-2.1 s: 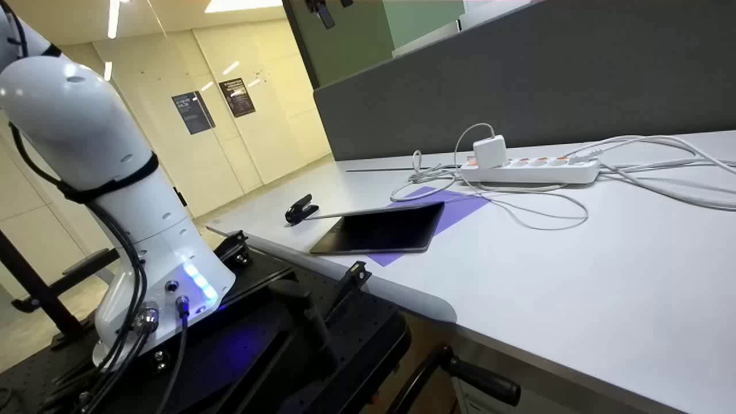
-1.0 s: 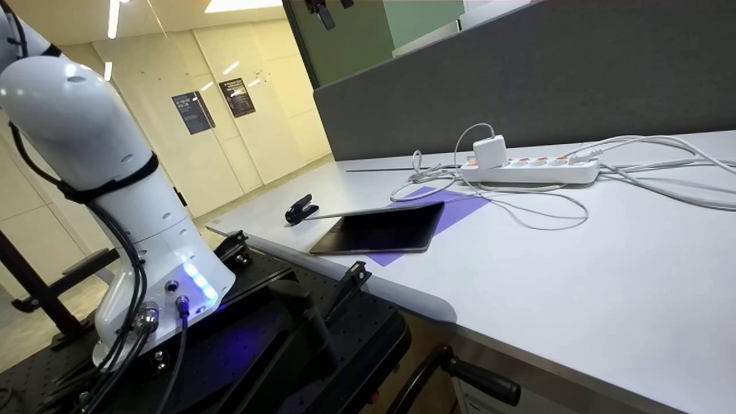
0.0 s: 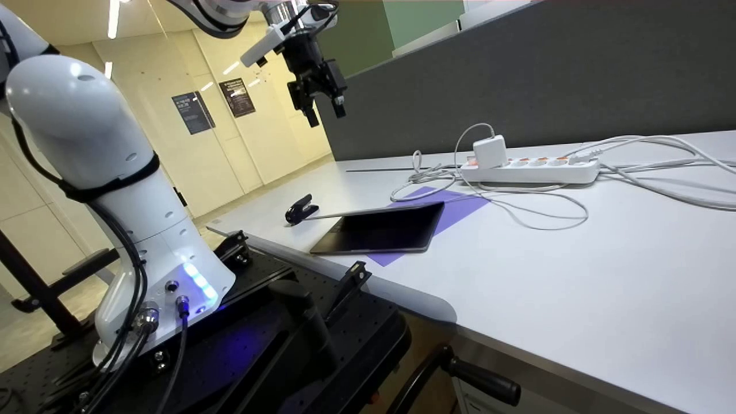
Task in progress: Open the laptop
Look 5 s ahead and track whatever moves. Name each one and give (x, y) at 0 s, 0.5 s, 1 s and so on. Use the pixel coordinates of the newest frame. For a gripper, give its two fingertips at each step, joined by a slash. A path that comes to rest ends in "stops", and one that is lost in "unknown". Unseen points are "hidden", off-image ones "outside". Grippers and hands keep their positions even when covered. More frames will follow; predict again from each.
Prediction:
dark grey laptop: (381, 229) (381, 229) (381, 229) (381, 229) (381, 229) (382, 227) (384, 223) (385, 217) (386, 205) (386, 194) (386, 190)
gripper: (342, 116)/(317, 124) (343, 120)/(317, 129) (346, 142)/(318, 150) (349, 173)/(322, 176) (357, 206)/(333, 205) (370, 218)/(360, 218) (368, 222)/(368, 222) (379, 202)/(379, 202) (378, 185)/(377, 185) (372, 169)/(372, 169) (366, 146)/(366, 146)

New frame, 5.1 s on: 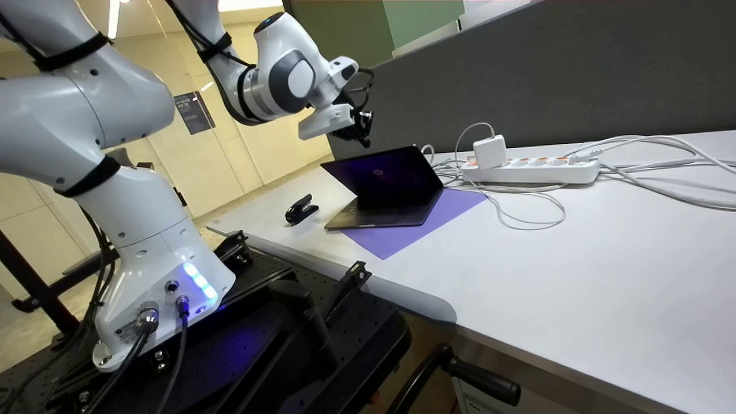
gripper: (367, 144)/(367, 144) (373, 140)/(373, 141) (368, 154)/(368, 154) (369, 154)/(369, 154) (371, 156)/(371, 156) (374, 157)/(374, 157) (377, 154)/(377, 154) (380, 148)/(380, 148) (382, 141)/(382, 141) (385, 123)/(385, 123) (390, 107)/(390, 107)

